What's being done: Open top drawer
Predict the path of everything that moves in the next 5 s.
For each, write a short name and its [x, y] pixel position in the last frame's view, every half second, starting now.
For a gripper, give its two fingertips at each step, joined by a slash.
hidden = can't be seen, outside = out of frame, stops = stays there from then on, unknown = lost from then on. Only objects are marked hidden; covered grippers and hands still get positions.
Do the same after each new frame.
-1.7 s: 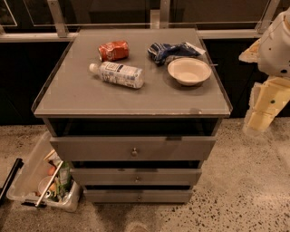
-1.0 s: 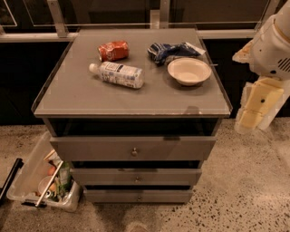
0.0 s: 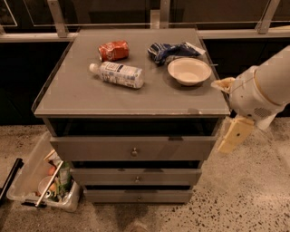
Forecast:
robot gripper: [211, 85]/[221, 153] [206, 92]/[212, 159] [201, 102]/[207, 169] [196, 113]/[203, 179] [190, 120]/[196, 186] [184, 128]/[189, 193] [180, 129]/[184, 191] [178, 127]/[181, 186] [177, 127]/[180, 181] [178, 127]/[179, 176] [176, 129]/[177, 170]

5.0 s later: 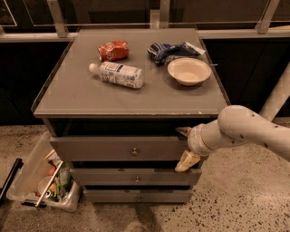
gray top drawer: [134, 125] [134, 127] [134, 129] [133, 132] [133, 134] [133, 135] [133, 136] [133, 139] [133, 142] [133, 144] [133, 147]
robot gripper: [176, 129]/[177, 170] [174, 133]/[174, 162] [171, 138]/[172, 154] [171, 141]/[172, 156] [171, 144]/[173, 159] [174, 145]/[176, 167] [181, 146]/[184, 188] [187, 150]/[189, 201] [189, 155]/[189, 190] [189, 158]/[189, 180] [189, 163]/[190, 180]

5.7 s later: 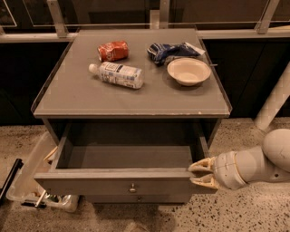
gray top drawer: [132, 151] [132, 151] [132, 152] [132, 152] [132, 152] [132, 155] [131, 158] [131, 161] [130, 165] stops
robot gripper: [188, 169]/[190, 179] [188, 169]/[190, 185] [188, 170]/[190, 190] [186, 163]/[194, 204] [184, 155]/[197, 218] [181, 166]/[187, 206] [180, 174]/[182, 195] [184, 179]/[185, 200] [188, 184]/[188, 205] [188, 184]/[190, 210] [188, 184]/[191, 216]

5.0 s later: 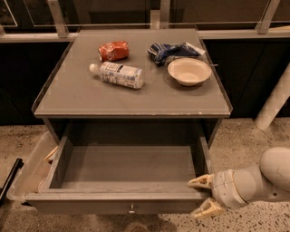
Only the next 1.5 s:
gray top drawer: [130, 165] [131, 166] [130, 170] [130, 171]
robot gripper: [188, 184]/[191, 216] [190, 182]/[197, 225] [192, 192]/[193, 215] [192, 194]/[194, 218]

